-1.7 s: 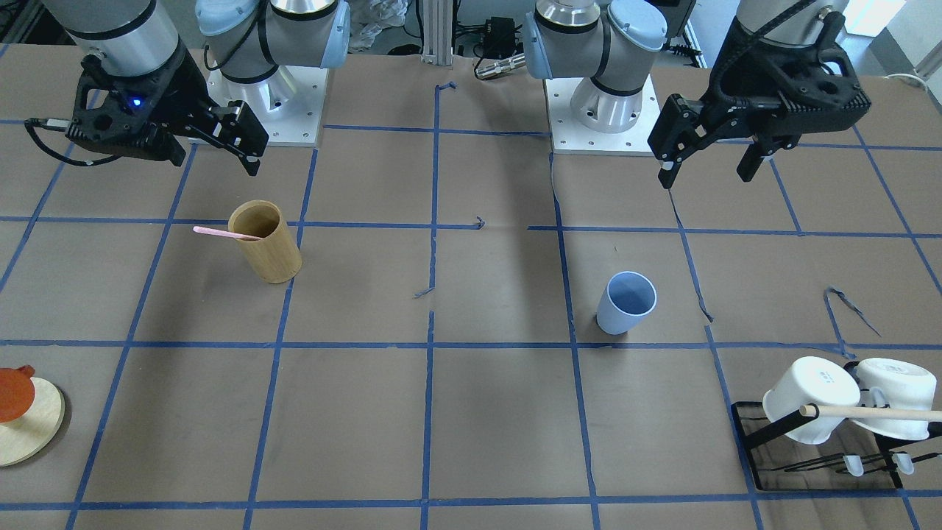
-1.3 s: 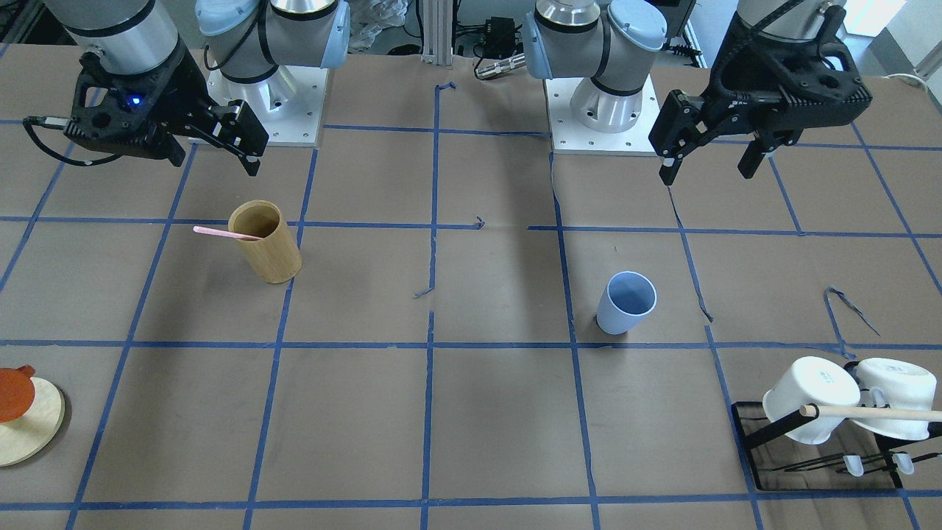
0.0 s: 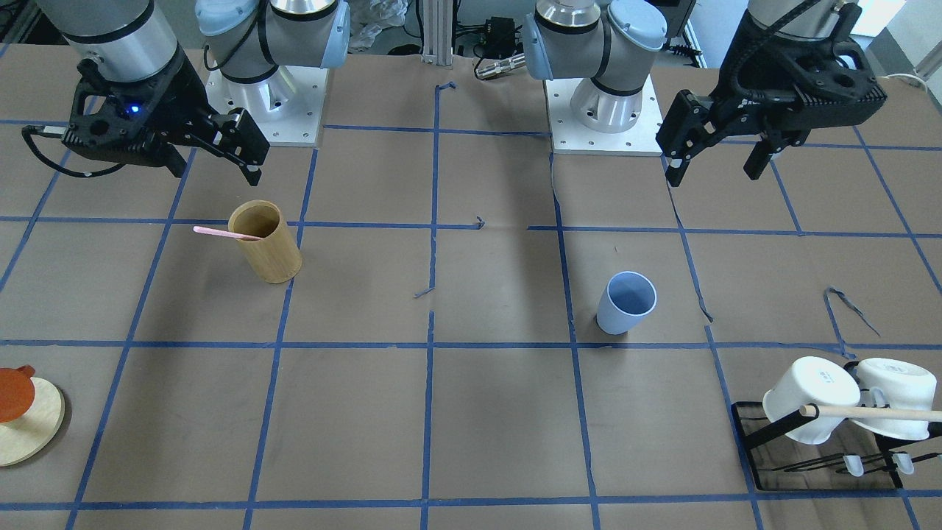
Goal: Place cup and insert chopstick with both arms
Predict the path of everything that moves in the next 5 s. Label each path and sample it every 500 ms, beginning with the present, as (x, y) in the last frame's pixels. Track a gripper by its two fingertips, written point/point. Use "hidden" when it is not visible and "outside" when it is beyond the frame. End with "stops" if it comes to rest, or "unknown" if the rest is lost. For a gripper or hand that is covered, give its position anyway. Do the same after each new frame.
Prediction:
light blue cup: (626, 303) (626, 303) (626, 303) (626, 303) (626, 303) (626, 303) (615, 302) (569, 296) (522, 289) (466, 296) (441, 333)
robot's left gripper: (745, 176)/(674, 182) (744, 176)/(673, 182) (763, 189)/(698, 199) (724, 219)/(669, 230) (699, 252)/(647, 261) (687, 269)/(637, 278) (672, 280)/(628, 288) (644, 291)/(636, 293) (568, 289)/(565, 289) (488, 279)/(485, 280) (463, 322)/(460, 322)
robot's right gripper: (254, 181)/(186, 172) (257, 169)/(188, 161) (250, 171)/(180, 162) (230, 216)/(166, 203) (228, 244)/(171, 230) (213, 244)/(169, 232) (213, 244)/(173, 232) (210, 244)/(179, 235) (209, 243)/(185, 236) (213, 243)/(189, 236) (208, 241)/(198, 238)

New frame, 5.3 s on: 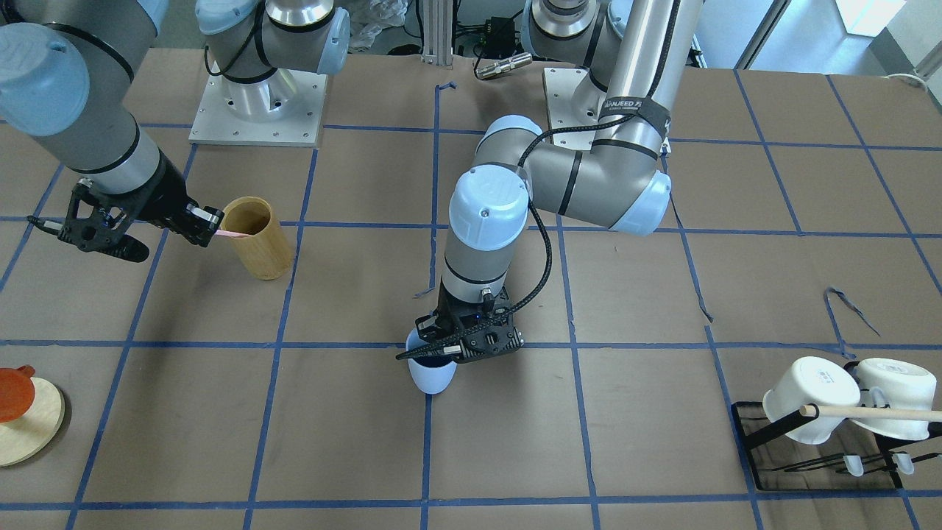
pink chopstick: (234, 234) (233, 237) (231, 234) (237, 237) (255, 260) (272, 283) (321, 312) (393, 343) (411, 343) (420, 351) (414, 359)
robot's left gripper: (456, 349)/(453, 350) (465, 360)/(447, 364) (560, 331)/(501, 337) (694, 231)/(621, 229) (703, 179)/(634, 186) (705, 181)/(635, 188) (709, 196)/(639, 203) stops
robot's right gripper: (205, 240)/(200, 239) (203, 242)/(198, 241) (203, 243)/(198, 241) (186, 218)/(180, 216) (155, 192)/(148, 190) (195, 230)/(187, 229) (315, 293)/(307, 291) (385, 318)/(377, 317) (411, 319)/(404, 317) (410, 314)/(403, 312) (427, 311)/(378, 301)

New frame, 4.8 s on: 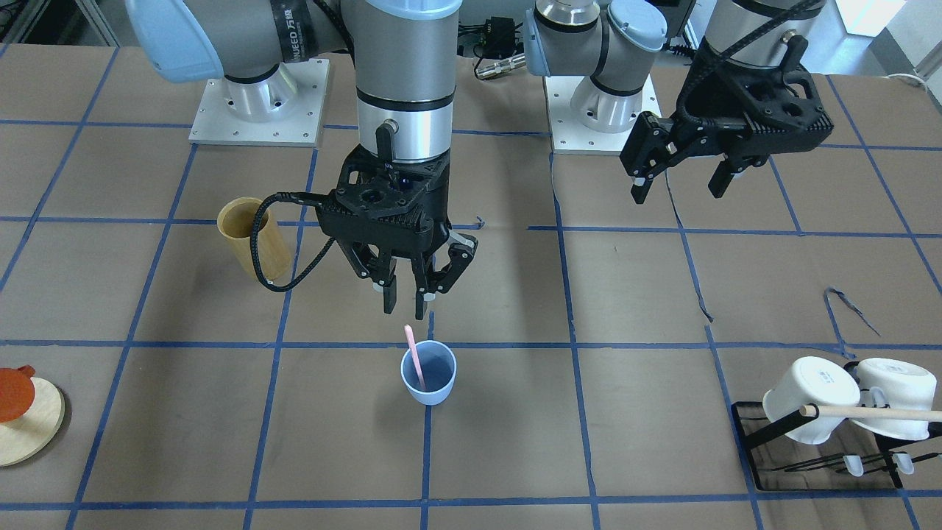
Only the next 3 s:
robot's right gripper: (412, 314)/(397, 311) (418, 299)/(343, 281) (333, 256)/(254, 236) (249, 199)/(168, 188) (208, 152)/(123, 146) (211, 157)/(127, 153) (223, 165)/(141, 166)

